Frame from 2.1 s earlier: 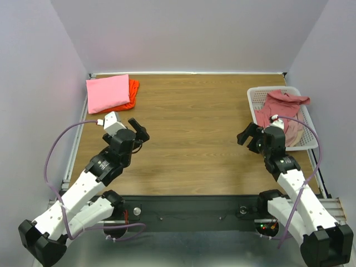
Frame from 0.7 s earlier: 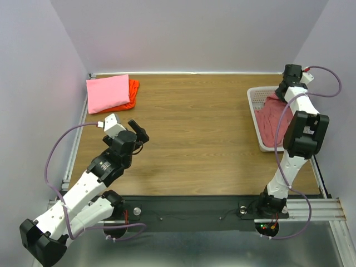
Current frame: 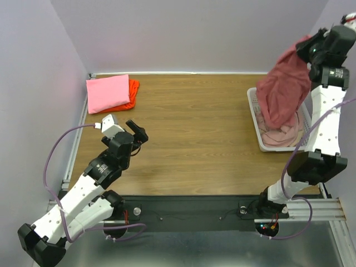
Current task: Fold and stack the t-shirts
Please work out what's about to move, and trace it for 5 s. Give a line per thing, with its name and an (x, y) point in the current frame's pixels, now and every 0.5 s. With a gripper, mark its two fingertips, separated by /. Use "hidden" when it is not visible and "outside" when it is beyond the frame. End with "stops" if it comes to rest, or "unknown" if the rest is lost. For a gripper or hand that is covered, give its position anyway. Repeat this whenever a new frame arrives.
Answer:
dusty red t-shirt: (284, 86) (203, 93) (174, 116) (176, 134) (176, 136) (172, 136) (169, 121) (174, 125) (180, 135) (179, 132) (178, 131)
robot's left gripper: (126, 139)/(142, 129) (125, 140)/(141, 130) (123, 147)/(138, 134) (133, 153)/(149, 143) (123, 147)/(135, 136) (136, 135)/(136, 135) (99, 107)/(99, 107) (84, 105)/(84, 105) (121, 102)/(128, 97) (141, 103)/(158, 95) (157, 150)/(174, 144)
robot's right gripper: (296, 44)/(296, 44) (202, 39)/(202, 39) (230, 129)/(236, 130) (226, 132)/(238, 135) (222, 134)/(234, 138) (222, 134)/(222, 134) (243, 86)/(243, 86) (268, 78)/(268, 78) (221, 107)/(236, 114) (216, 100)/(233, 104) (200, 110)/(215, 111)

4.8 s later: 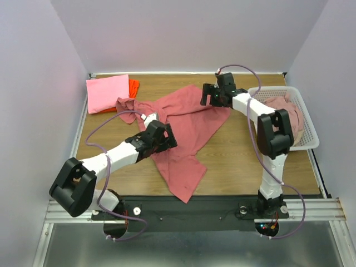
dusty red t-shirt: (179, 132) (178, 130) (185, 126) (185, 126) (185, 126) (185, 126) (185, 126) (185, 126) (184, 125) (184, 125) (180, 123)
robot's left gripper: (159, 147)/(176, 141) (156, 136)/(172, 129) (162, 113)/(178, 109) (118, 127)/(134, 115) (116, 155)/(128, 143) (123, 144)/(126, 140) (125, 143)/(125, 143) (125, 141)/(125, 141) (125, 141)/(125, 141) (125, 142)/(125, 142) (121, 127)/(121, 127)
robot's right gripper: (202, 103)/(217, 104) (203, 120)/(218, 123) (204, 140)/(220, 145) (213, 137)/(228, 143) (219, 140)/(234, 148) (220, 143)/(235, 151) (225, 149)/(241, 158) (229, 157)/(239, 162) (230, 157)/(237, 161) (230, 158)/(231, 159) (231, 129)/(231, 129)

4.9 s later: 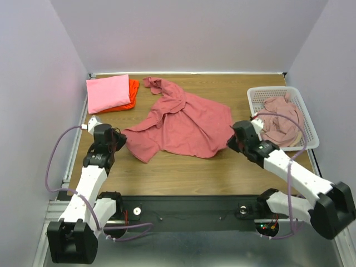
dusty red t-shirt: (182, 124) (171, 117) (161, 134) (163, 136) (153, 93) (141, 71) (172, 131) (181, 151) (182, 149) (184, 143) (186, 146)
robot's left gripper: (123, 136)/(123, 136) (75, 81)/(75, 81) outside (57, 46)/(57, 46) (94, 27)/(94, 27) (11, 47)/(11, 47) outside (45, 64)/(45, 64) (124, 84)/(124, 84) (130, 77)/(130, 77) (130, 92)/(130, 92)
robot's right gripper: (229, 141)/(229, 141) (257, 85)/(257, 85) (304, 60)/(304, 60) (273, 50)/(273, 50) (251, 32)/(251, 32) (297, 35)/(297, 35) (348, 68)/(348, 68) (298, 63)/(298, 63) (244, 94)/(244, 94) (238, 84)/(238, 84) (241, 86)/(241, 86)

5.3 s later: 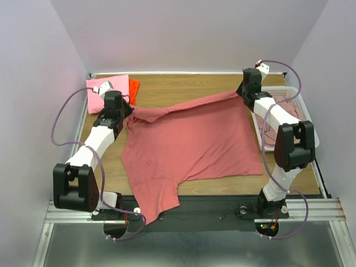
dusty red t-shirt: (187, 150) (187, 152) (188, 154) (188, 156) (188, 155) (188, 155) (187, 150) (185, 143) stops
robot's left gripper: (129, 106)/(129, 106) (129, 129)/(129, 129) (135, 148)/(135, 148) (132, 160)/(138, 152) (127, 154)/(138, 141) (135, 141)/(148, 129) (138, 123)/(151, 113) (141, 109)/(154, 101) (139, 109)/(154, 100) (130, 165)/(145, 154) (144, 179)/(157, 169)
robot's right gripper: (244, 88)/(244, 88) (246, 94)/(246, 94) (247, 103)/(247, 103) (246, 103)/(247, 103) (242, 98)/(251, 102) (214, 106)/(231, 110) (217, 112)/(233, 117) (222, 109)/(237, 115) (220, 105)/(237, 110) (222, 125)/(239, 130) (222, 125)/(239, 131)

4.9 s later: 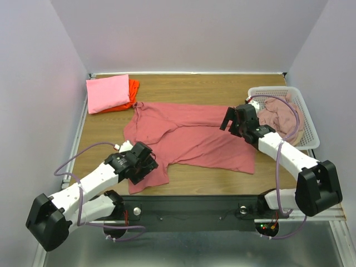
dusty red t-shirt: (185, 140) (185, 140) (185, 140) (185, 140) (185, 140) (185, 140) (186, 138) (188, 136) (188, 132) (189, 129) (190, 126)
robot's left gripper: (142, 178)/(156, 166) (146, 185)/(157, 177) (151, 182)/(151, 182) (152, 177)/(152, 177) (153, 176)/(153, 176) (152, 176)/(152, 176) (153, 171)/(153, 171) (155, 156)/(155, 156) (152, 136)/(152, 136) (152, 121)/(152, 121) (151, 115)/(151, 115)
robot's right gripper: (222, 125)/(239, 131) (224, 125)/(241, 131) (225, 127)/(242, 133) (237, 150)/(254, 160) (240, 163)/(254, 175) (242, 165)/(252, 173) (246, 167)/(246, 167) (244, 155)/(244, 155) (245, 140)/(245, 140) (244, 127)/(244, 127) (244, 126)/(244, 126)

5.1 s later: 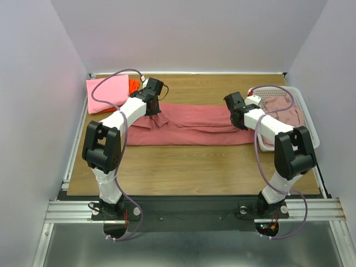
dusty red t-shirt: (190, 125) (190, 125) (190, 125) (190, 125) (190, 125) (190, 125) (191, 124) (191, 124) (195, 128) (197, 135) (189, 139)
robot's left gripper: (152, 113)/(152, 113) (143, 109)/(160, 108) (146, 124)/(163, 121) (147, 117)/(163, 113) (137, 108)/(153, 102) (142, 126)/(158, 119) (142, 131)/(158, 124) (143, 129)/(159, 122) (156, 113)/(172, 108) (176, 98)/(191, 95) (187, 93)/(201, 89)
robot's right gripper: (244, 125)/(244, 125) (234, 123)/(247, 128) (215, 126)/(231, 131) (213, 127)/(230, 132) (216, 129)/(232, 134) (214, 123)/(230, 128) (216, 120)/(233, 125) (219, 108)/(236, 112) (216, 116)/(232, 120) (202, 151)/(219, 156) (185, 176)/(201, 178)

